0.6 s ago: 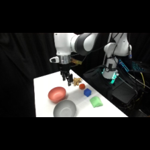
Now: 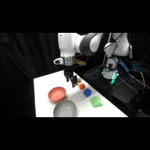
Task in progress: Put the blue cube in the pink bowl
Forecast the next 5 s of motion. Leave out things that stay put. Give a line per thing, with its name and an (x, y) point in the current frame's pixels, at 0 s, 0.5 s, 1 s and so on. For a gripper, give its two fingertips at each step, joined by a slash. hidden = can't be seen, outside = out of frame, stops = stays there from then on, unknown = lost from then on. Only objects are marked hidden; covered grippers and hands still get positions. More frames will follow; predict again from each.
blue cube: (87, 93) (87, 93) (87, 93) (87, 93) (87, 93) (87, 93) (87, 93) (87, 92) (87, 91) (87, 89) (86, 87)
robot gripper: (68, 81)/(73, 87) (74, 82)/(80, 87) (79, 82)/(86, 88) (83, 84)/(90, 89) (85, 86)/(92, 91) (86, 88)/(92, 93) (85, 89)/(92, 94) (85, 90)/(91, 95) (85, 89)/(90, 93) (85, 88)/(89, 91) (84, 86)/(87, 89)

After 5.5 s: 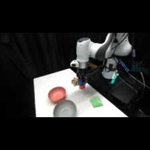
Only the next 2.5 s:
blue cube: (82, 82) (72, 78) (63, 78) (58, 83) (57, 88) (58, 92)
robot gripper: (80, 81)/(83, 84) (71, 77)/(74, 80) (62, 77)/(64, 79) (57, 82)/(59, 85) (56, 87)/(57, 90) (57, 90)/(58, 93)

